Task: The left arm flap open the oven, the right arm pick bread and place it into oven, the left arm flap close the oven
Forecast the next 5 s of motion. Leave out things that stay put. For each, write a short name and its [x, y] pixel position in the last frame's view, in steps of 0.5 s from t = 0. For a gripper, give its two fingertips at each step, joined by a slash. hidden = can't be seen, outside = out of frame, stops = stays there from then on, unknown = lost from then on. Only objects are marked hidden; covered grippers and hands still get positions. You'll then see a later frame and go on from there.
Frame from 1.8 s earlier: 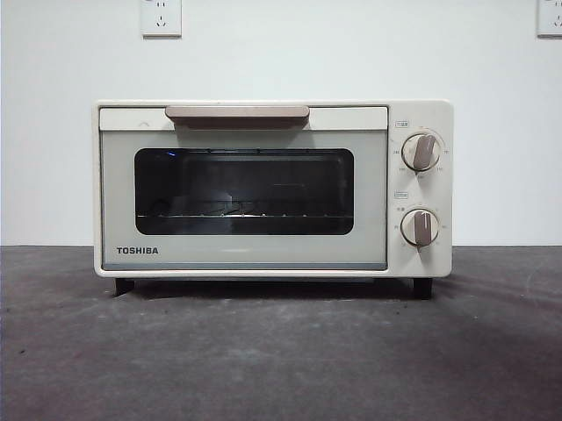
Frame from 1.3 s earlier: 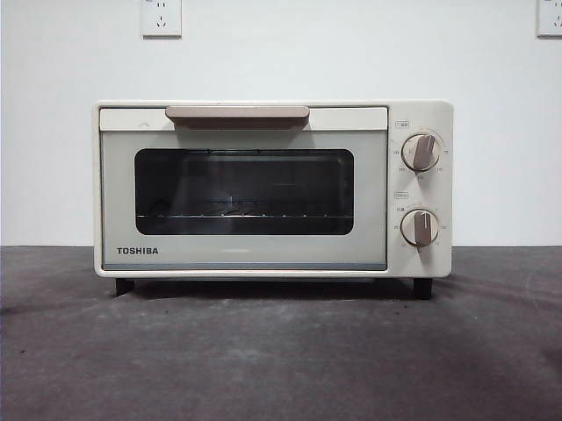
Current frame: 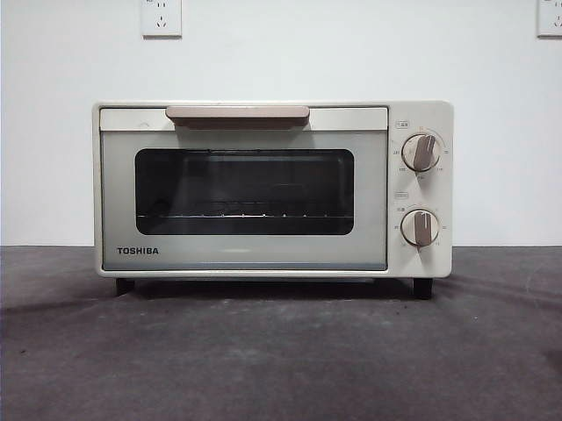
oven door with glass window: [244, 189] [244, 189] [244, 189] [244, 189] [244, 189] [244, 189] [244, 189] [244, 188] [243, 188] [239, 196] [232, 227]
left gripper: outside outside outside outside outside [119, 20]/[128, 9] [208, 55]/[214, 48] [222, 84]/[229, 78] [224, 111]/[231, 107] [226, 149]/[233, 144] [208, 223]/[217, 216]

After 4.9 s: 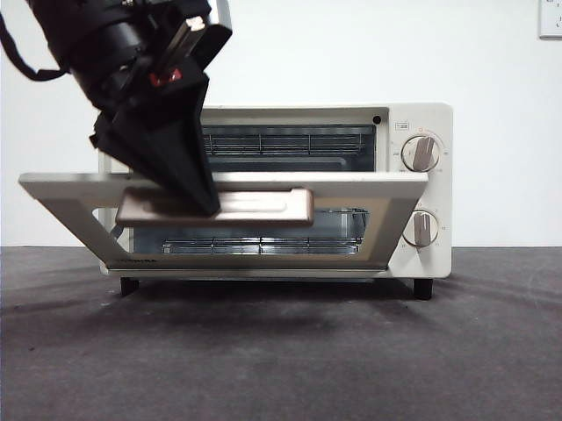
oven door with glass window: [233, 218] [225, 286] stops
small golden bread loaf: hidden hidden hidden hidden [428, 28] [288, 128] [272, 180] [289, 183] [287, 191] [280, 203] [280, 203]
left gripper: [211, 216]/[219, 210] [192, 270]/[202, 263] [173, 188]/[182, 181] outside outside outside outside outside outside outside outside
right gripper: outside outside outside outside outside [265, 101]/[310, 123] [256, 158]/[294, 173] [270, 165]/[310, 179] [263, 165]/[318, 182] [256, 129]/[329, 157] outside

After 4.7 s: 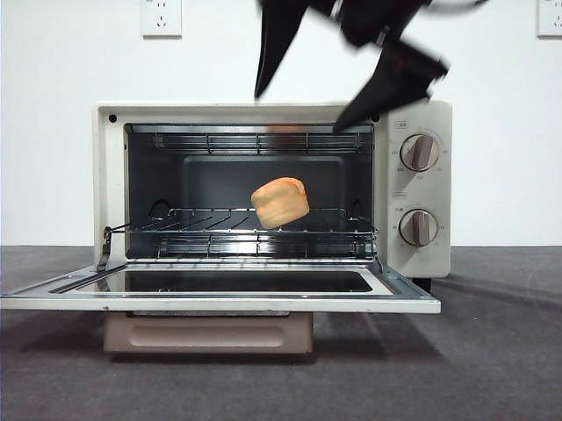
oven door with glass window: [224, 290] [224, 290] [224, 290] [224, 290] [224, 290] [225, 288] [228, 251] [239, 206] [244, 188] stops
small golden bread loaf: [280, 203] [280, 203] [280, 203] [280, 203] [280, 203] [281, 203] [283, 193] [284, 192] [288, 194] stops
left gripper: outside outside [16, 141]/[26, 135] [1, 247]/[6, 241] outside [3, 332]/[9, 326] [35, 297]/[41, 290] [85, 183]/[89, 177] [110, 95]/[112, 91] outside outside

